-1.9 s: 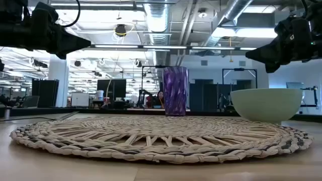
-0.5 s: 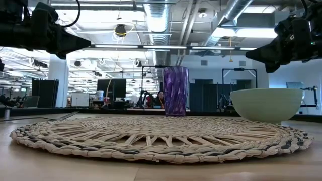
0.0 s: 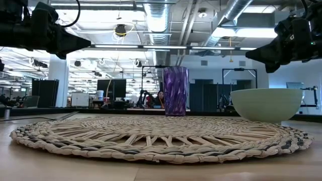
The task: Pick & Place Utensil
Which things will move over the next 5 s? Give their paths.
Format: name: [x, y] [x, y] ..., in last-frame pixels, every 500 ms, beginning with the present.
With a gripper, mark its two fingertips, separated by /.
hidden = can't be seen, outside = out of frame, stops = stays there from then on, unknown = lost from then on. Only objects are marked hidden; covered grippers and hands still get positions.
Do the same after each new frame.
robot's left gripper: [90, 44]/[90, 44] [90, 44]/[90, 44] [90, 44]/[90, 44] [90, 44]/[90, 44] [90, 44]/[90, 44] [90, 44]/[90, 44] [91, 41]/[91, 41] [88, 16]/[88, 16] [108, 2]/outside [114, 15]/[115, 12] [115, 16]/[116, 14]
robot's right gripper: [245, 55]/[245, 55] [245, 55]/[245, 55] [245, 55]/[245, 55] [245, 55]/[245, 55] [245, 55]/[245, 55] [245, 48]/[245, 48] [246, 35]/[246, 35] [250, 20]/[250, 20] outside/[231, 8] [227, 12]/[223, 27] [255, 81]/[258, 88]

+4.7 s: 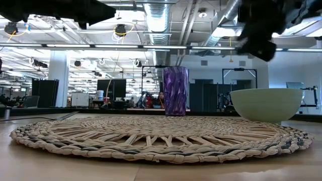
pale green bowl: [267, 105] [267, 105] [265, 104] [257, 96] [226, 67] [201, 43] [181, 39] [159, 42] [169, 69] [168, 86] [166, 90]
robot's left gripper: [114, 15]/[115, 12] [116, 17]/[117, 15] [116, 17]/[117, 15] [116, 17]/[117, 15] [116, 17]/[117, 15] [118, 21]/[119, 19] [118, 23]/[119, 21] [120, 27]/[121, 26] [122, 34]/[123, 34] stops
robot's right gripper: [236, 40]/[235, 53] [257, 93]/[260, 98] [259, 101]/[260, 103] [250, 91]/[251, 91] [221, 52]/[221, 52] [205, 5]/[205, 5] [183, 12]/[183, 12] [176, 27]/[176, 27] [195, 58]/[195, 58] [188, 65]/[183, 67] [185, 62]/[180, 68]

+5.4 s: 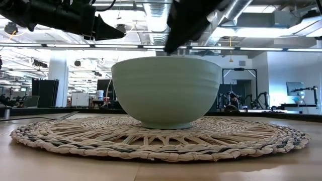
iridescent spoon: hidden hidden hidden hidden hidden hidden hidden hidden hidden [252, 10] [235, 31]
robot's left gripper: [123, 36]/[123, 35] [122, 36]/[123, 36] [123, 36]/[123, 35] [123, 35]/[124, 34] [123, 35]/[124, 34] [123, 34]/[124, 34] [123, 34]/[124, 34] [123, 34]/[124, 33] [123, 34]/[124, 33] [124, 31]/[124, 30] [114, 47]/[109, 45]
robot's right gripper: [171, 37]/[167, 49] outside/[205, 12] outside/[316, 29] outside outside outside outside outside outside outside [248, 22]/[249, 24]

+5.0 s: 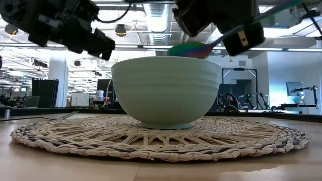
iridescent spoon: [235, 31] [236, 38] [227, 38] [219, 47] [213, 48] [211, 50] [214, 58] [219, 61] stops
robot's left gripper: [114, 47]/[109, 45] [110, 26]/[110, 26] [127, 61]/[127, 61] [131, 69]/[130, 69] [130, 70]/[130, 70] [130, 70]/[130, 70] [130, 70]/[130, 70] [132, 65]/[131, 65] [130, 21]/[129, 21] outside [141, 16]/[139, 11]
robot's right gripper: [248, 22]/[249, 24] [246, 30]/[247, 32] [221, 37]/[222, 40] [209, 51]/[210, 53] [200, 48]/[202, 51] [199, 47]/[202, 51] [192, 50]/[196, 56] [186, 37]/[189, 44] [184, 27]/[185, 34] [196, 18]/[195, 23] [192, 17]/[189, 21]

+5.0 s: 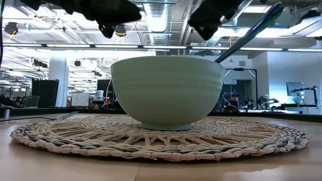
dark metal fork: [35, 118] [35, 118] [35, 118] [35, 118] [35, 118] hidden hidden hidden [101, 43] [111, 49] [110, 60]
robot's left gripper: [141, 16]/[139, 11] [109, 64]/[109, 63] [60, 83]/[60, 82] [34, 108]/[34, 109] [34, 119]/[34, 120] [56, 103]/[56, 103] [96, 2]/[96, 1] [122, 38]/[122, 36] [120, 59]/[121, 57] [127, 60]/[128, 59] [132, 62]/[133, 60]
robot's right gripper: [192, 17]/[189, 21] [189, 29]/[186, 32] [193, 15]/[190, 19] outside/[189, 5] [185, 10]/[183, 14] [185, 10]/[183, 14] [185, 8]/[182, 12] [184, 1]/[182, 5] [172, 29]/[170, 33] [159, 61]/[156, 64] [158, 71]/[156, 74]

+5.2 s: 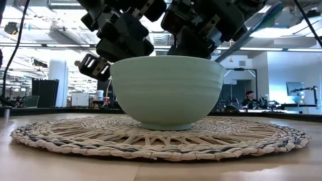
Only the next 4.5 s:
robot's left gripper: [136, 64]/[140, 59] [156, 48]/[159, 41] [158, 45]/[160, 38] outside outside [116, 15]/[114, 9] [118, 35]/[116, 31] stops
robot's right gripper: [158, 71]/[156, 74] [161, 73]/[159, 76] [155, 67]/[153, 70] [143, 55]/[142, 58] [140, 46]/[140, 48] [166, 54]/[167, 54] [176, 65]/[177, 65] [174, 63]/[175, 64] [172, 62]/[173, 63] [169, 65]/[169, 66]

